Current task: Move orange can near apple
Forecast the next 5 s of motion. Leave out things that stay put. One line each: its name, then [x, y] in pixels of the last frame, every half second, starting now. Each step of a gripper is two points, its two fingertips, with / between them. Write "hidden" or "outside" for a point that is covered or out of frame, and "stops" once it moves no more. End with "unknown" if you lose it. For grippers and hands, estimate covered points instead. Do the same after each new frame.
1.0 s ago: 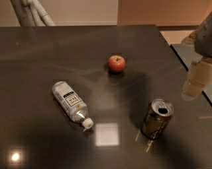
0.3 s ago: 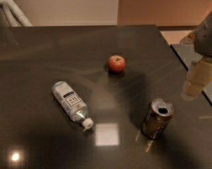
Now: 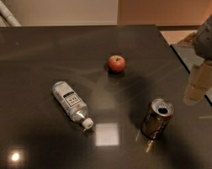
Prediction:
orange soda can: [157, 119] [157, 119] [157, 119] [157, 119] [157, 119] [157, 118] [157, 109] [150, 86] [145, 69] [143, 63] [142, 61]
robot gripper: [177, 45]/[188, 103] [169, 59]/[192, 119] [162, 72]/[192, 136] [155, 82]/[185, 147] [150, 90]/[176, 149] [150, 98]/[162, 129] [151, 90]/[159, 117] [146, 68]/[152, 92] [142, 52]/[145, 73] [141, 47]/[142, 65] [139, 46]/[140, 62]

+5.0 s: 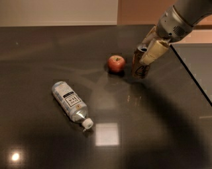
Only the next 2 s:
orange soda can: [142, 61] [141, 63] [139, 64] [137, 65] [135, 66]
robot gripper: [139, 46]/[140, 62] [139, 48]/[140, 63] [137, 49]/[138, 64] [135, 51]/[136, 65] [132, 52]/[134, 66]

